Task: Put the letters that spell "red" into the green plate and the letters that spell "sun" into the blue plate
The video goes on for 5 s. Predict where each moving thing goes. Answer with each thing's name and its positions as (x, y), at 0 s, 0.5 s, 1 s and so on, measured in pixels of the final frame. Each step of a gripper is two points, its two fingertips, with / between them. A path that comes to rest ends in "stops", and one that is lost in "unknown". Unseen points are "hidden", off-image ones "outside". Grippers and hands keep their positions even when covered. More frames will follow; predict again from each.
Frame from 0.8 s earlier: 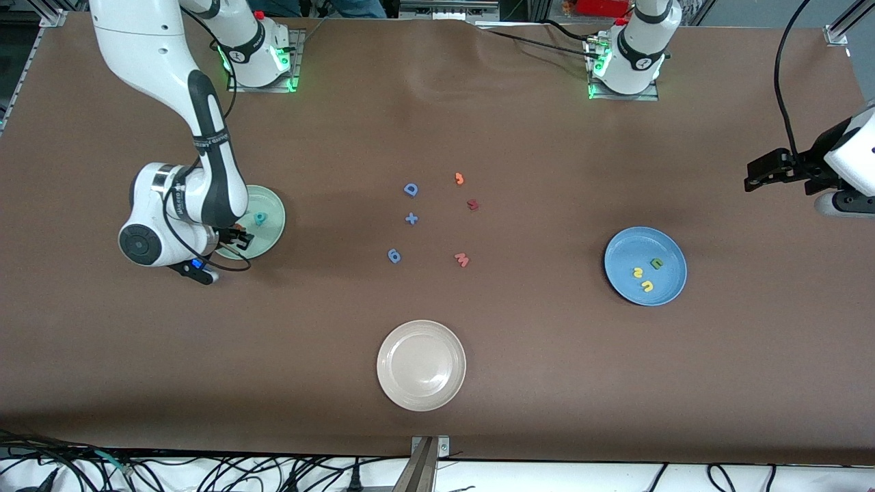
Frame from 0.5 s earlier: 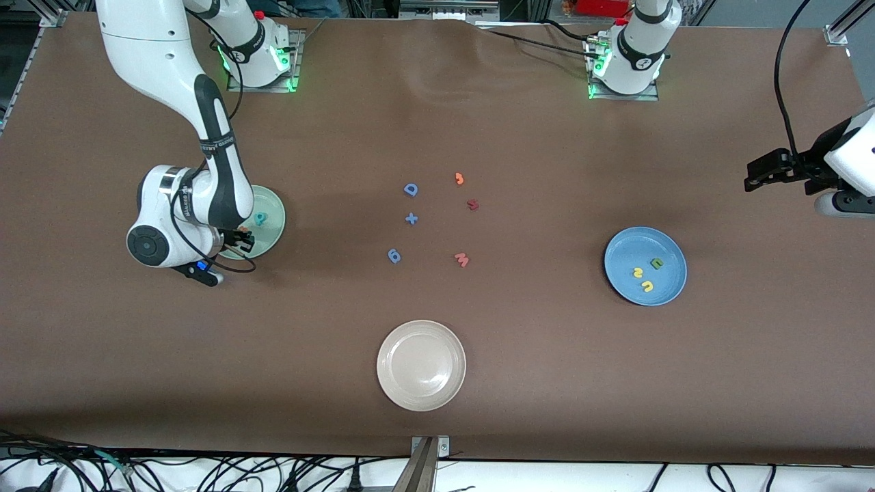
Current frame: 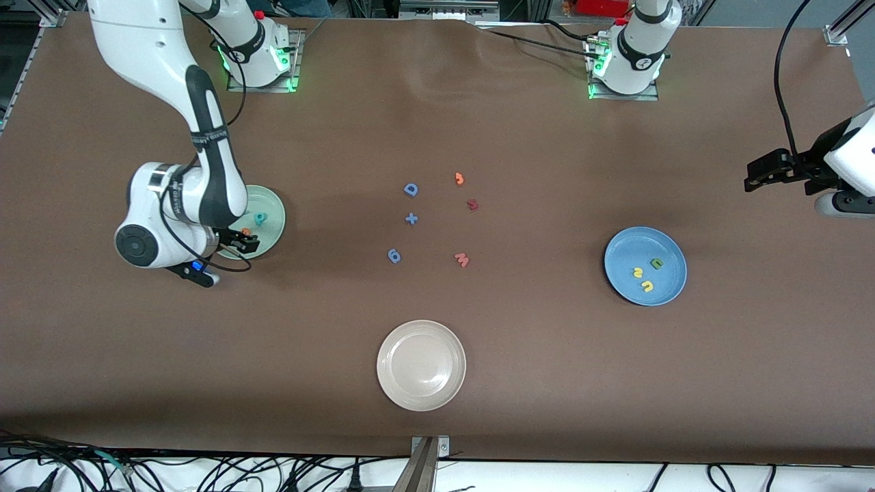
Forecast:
robot's right gripper: (225, 223)/(255, 238) (171, 203)/(209, 221) (111, 210)/(156, 217) (110, 212)/(158, 216) (119, 226)/(168, 224) (84, 231)/(138, 226) (94, 233)/(149, 228) (102, 233)/(155, 228) stops

